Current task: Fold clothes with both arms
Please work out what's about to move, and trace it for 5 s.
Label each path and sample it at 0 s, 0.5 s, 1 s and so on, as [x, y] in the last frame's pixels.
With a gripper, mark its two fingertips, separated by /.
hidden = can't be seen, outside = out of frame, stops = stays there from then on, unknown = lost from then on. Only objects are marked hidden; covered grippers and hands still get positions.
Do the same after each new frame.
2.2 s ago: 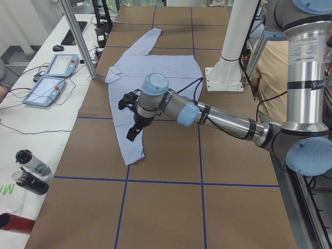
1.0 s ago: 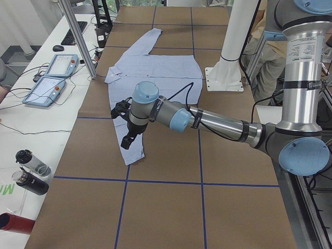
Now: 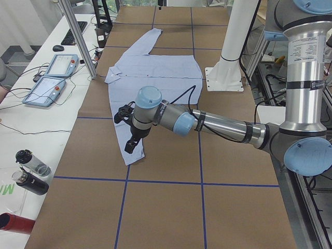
robot's left gripper: [130, 152]/[141, 138] [130, 151]/[141, 137] [130, 151]/[141, 137] [130, 151]/[141, 137] [130, 150]/[141, 137] [130, 149]/[141, 136] [132, 148]/[143, 135] [134, 149]/[145, 135] [134, 148]/[145, 134] stops
robot's right gripper: [161, 10]/[162, 6] [157, 20]/[161, 17] [157, 26]/[162, 24] [158, 30]/[163, 28] [159, 32]/[164, 29] [160, 32]/[163, 30] [160, 32]/[160, 32] [151, 33]/[151, 33] [143, 47]/[143, 47] [139, 62]/[139, 62] [139, 68]/[139, 68]

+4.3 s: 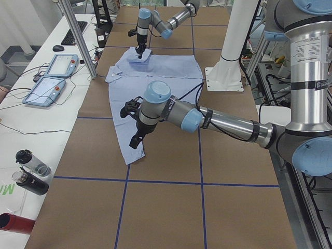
green-handled reacher tool: hidden hidden [57, 16] [51, 21] [45, 26] [32, 36] [12, 49] [9, 46] [28, 48] [49, 65] [56, 71]
robot's left gripper: [134, 147]/[145, 134] [134, 146]/[145, 133] [134, 146]/[145, 132] [134, 146]/[145, 132] [134, 140]/[143, 126] [134, 140]/[138, 125] [136, 154]/[137, 138] [135, 160]/[134, 146] [136, 160]/[135, 149] [138, 161]/[137, 152] [137, 154]/[137, 153]
robot's right gripper: [140, 58]/[141, 58] [138, 67]/[139, 67] [139, 69]/[139, 69] [138, 70]/[139, 70] [137, 73]/[141, 70] [138, 70]/[144, 67] [140, 67]/[146, 64] stops

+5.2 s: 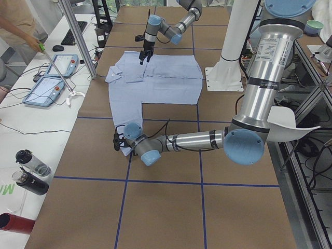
light blue shirt: [147, 88] [149, 85] [151, 82] [153, 79] stops
robot's left gripper: [136, 148]/[136, 148] [123, 112]/[123, 111] [128, 76]/[128, 76] [139, 59]/[139, 59] [146, 57]/[146, 57] [147, 57]/[147, 54] [148, 56]/[147, 45] [154, 66]/[153, 55] [158, 71]/[158, 60] [159, 69]/[159, 57] [159, 68]/[158, 56]
robot's right gripper: [141, 65]/[147, 62] [142, 57]/[148, 55] [140, 48]/[146, 46] [141, 43]/[147, 41] [141, 43]/[147, 41] [142, 43]/[147, 41] [143, 44]/[149, 42] [161, 51]/[166, 48] [177, 55]/[183, 52] [185, 56]/[191, 54] [190, 55]/[196, 53]

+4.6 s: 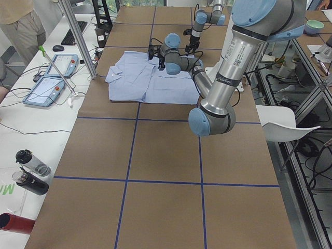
robot's left gripper: [159, 68]/[159, 57] [159, 68]/[159, 56] [158, 67]/[157, 56] [158, 67]/[158, 56] [158, 67]/[158, 56] [159, 68]/[158, 57] [182, 87]/[179, 77] [196, 99]/[192, 90] [201, 102]/[197, 94] [201, 103]/[197, 96] [200, 105]/[197, 99]

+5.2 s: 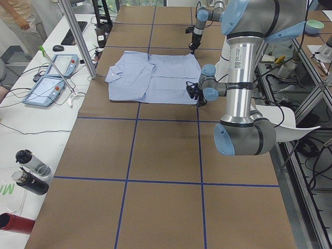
light blue shirt: [154, 78] [154, 78] [154, 78] [153, 78] [153, 76] [152, 75] [148, 76] [145, 76] [142, 76] [139, 76] [137, 77]
robot's left gripper: [199, 106]/[196, 100] [198, 106]/[195, 100] [197, 106]/[194, 100] [194, 102]/[194, 102] [195, 96]/[195, 96] [196, 86]/[196, 86] [178, 79]/[178, 79] [171, 79]/[171, 78] [159, 79]/[159, 79] [144, 82]/[144, 81] [133, 82]/[133, 82]
robot's right gripper: [192, 54]/[192, 54] [192, 54]/[192, 54] [192, 54]/[192, 54] [192, 54]/[192, 54] [193, 53]/[193, 53] [191, 48]/[191, 48] [182, 45]/[182, 45] [173, 38]/[173, 38] [166, 36]/[166, 36] [152, 36]/[152, 36] [141, 36]/[141, 36]

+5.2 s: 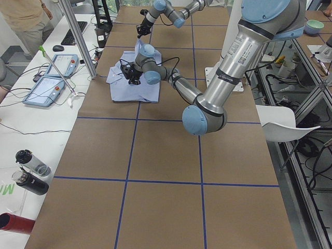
robot's left gripper: [130, 83]/[130, 83] [122, 87]/[122, 87] [120, 89]/[120, 89] [118, 94]/[118, 93] [114, 98]/[111, 89] [119, 94]/[117, 85] [121, 92]/[119, 82] [124, 89]/[121, 80] stops
robot's right gripper: [138, 38]/[139, 38] [133, 43]/[133, 43] [130, 47]/[130, 47] [128, 49]/[129, 49] [122, 46]/[127, 47] [130, 43]/[138, 44] [146, 45]/[154, 45] [153, 51]/[160, 51] [154, 54]/[161, 54] stops

